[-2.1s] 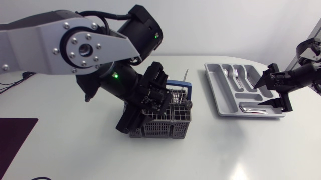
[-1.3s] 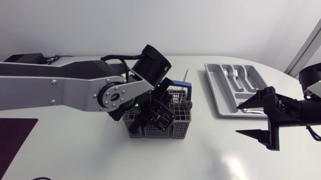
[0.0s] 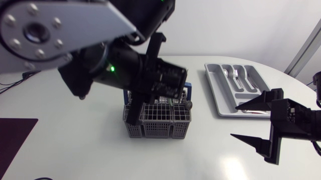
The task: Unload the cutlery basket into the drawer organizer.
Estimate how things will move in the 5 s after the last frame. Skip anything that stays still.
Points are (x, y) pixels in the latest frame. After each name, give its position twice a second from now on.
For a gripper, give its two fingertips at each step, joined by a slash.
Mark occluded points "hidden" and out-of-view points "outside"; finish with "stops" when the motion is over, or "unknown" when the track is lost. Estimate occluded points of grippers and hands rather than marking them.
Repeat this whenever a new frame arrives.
light green plastic spoon: (171, 90) (206, 82) (224, 87) (222, 87) (220, 87) (220, 89) (219, 90) (243, 96) (260, 104) (262, 106) (259, 107)
robot's left gripper: (166, 91)/(164, 96) (200, 79)/(202, 83) (210, 82)/(214, 84) (207, 81)/(210, 82) (206, 82)/(209, 83) (206, 84)/(209, 84) (205, 84)/(211, 86) (179, 52)/(197, 60) (186, 77)/(190, 100) (178, 74)/(181, 100) (171, 85)/(173, 111)
robot's right gripper: (229, 137)/(234, 109) (228, 114)/(245, 89) (215, 103)/(235, 84) (213, 92)/(225, 81) (211, 91)/(218, 84) (212, 88)/(215, 85) (212, 87)/(215, 85) (234, 96)/(236, 94) (255, 103)/(255, 101) (256, 110)/(256, 109) (253, 110)/(252, 105)

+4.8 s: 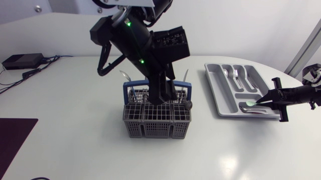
light green plastic spoon: (261, 105) (257, 111) stops
robot's left gripper: (173, 83)/(175, 109) (166, 89)/(167, 117) (152, 98)/(151, 130) (150, 110)/(150, 141) (149, 113)/(151, 142) (153, 113)/(158, 141) (154, 117)/(160, 143) (154, 117)/(161, 143) (154, 118)/(161, 144) (155, 120)/(162, 147) (158, 119)/(165, 146)
robot's right gripper: (255, 106)/(255, 105) (254, 106)/(253, 94) (230, 88)/(234, 77) (210, 90)/(217, 86) (192, 103)/(199, 99) (187, 104)/(194, 101) (185, 106)/(190, 103) (187, 106)/(189, 106) (189, 102)/(190, 102) (191, 106)/(195, 104) (193, 109)/(198, 107)

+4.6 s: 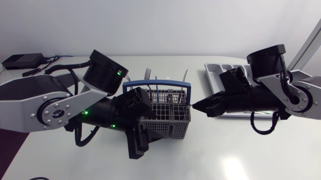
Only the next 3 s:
robot's left gripper: (156, 121)/(162, 148) (163, 119)/(170, 146) (166, 118)/(174, 145) (166, 117)/(174, 144) (164, 117)/(171, 145) (158, 117)/(166, 146) (157, 117)/(165, 145)
robot's right gripper: (192, 107)/(196, 105) (192, 109)/(198, 106) (192, 110)/(198, 108) (193, 103)/(210, 96) (187, 103)/(207, 99) (182, 107)/(203, 109) (180, 107)/(200, 115)

